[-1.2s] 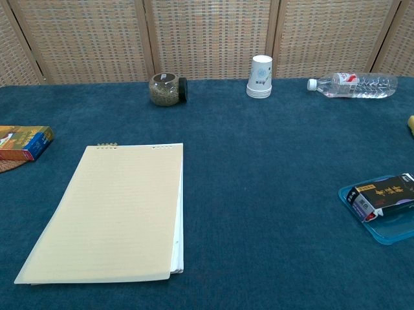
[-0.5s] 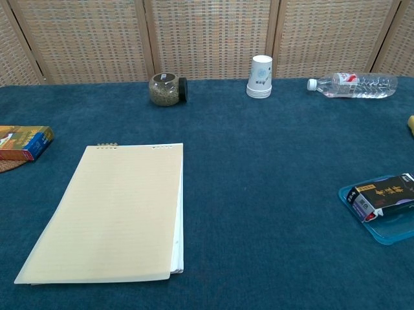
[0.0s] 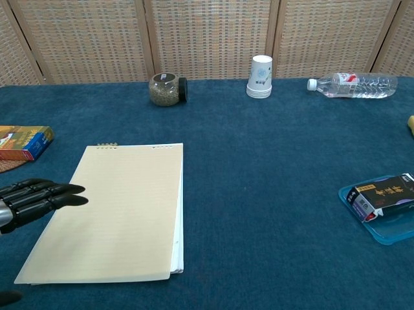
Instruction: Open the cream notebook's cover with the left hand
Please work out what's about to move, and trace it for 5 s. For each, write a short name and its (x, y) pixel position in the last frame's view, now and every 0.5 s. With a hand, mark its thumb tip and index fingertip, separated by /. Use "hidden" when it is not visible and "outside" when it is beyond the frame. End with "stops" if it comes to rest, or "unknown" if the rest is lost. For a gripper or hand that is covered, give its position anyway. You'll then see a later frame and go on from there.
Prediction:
cream spiral notebook: (116, 212) (116, 212) (117, 211) (119, 207) (125, 198) (128, 192) (127, 191) (130, 191) (131, 199) (125, 222) (119, 226)
black and silver robot hand: (21, 295)/(87, 201) (49, 291)/(103, 214) (57, 285)/(107, 210) (58, 273)/(105, 202) (64, 254)/(105, 196) (68, 227)/(106, 168) (71, 214)/(108, 156) (77, 207)/(106, 173) (79, 199)/(97, 191) (64, 208)/(82, 202) (50, 197)/(65, 188)

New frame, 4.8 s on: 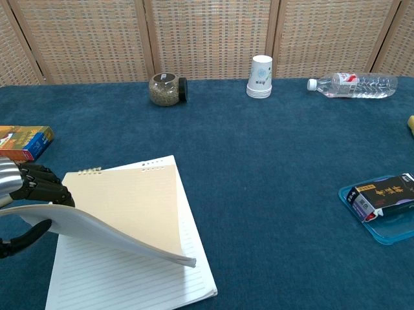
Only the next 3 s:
cream spiral notebook: (122, 238) (114, 207) (107, 175) (112, 197) (115, 211) stops
black and silver robot hand: (50, 222)/(71, 211) (48, 159)/(55, 153) (31, 72)/(34, 72) (31, 57)/(13, 43) outside outside outside

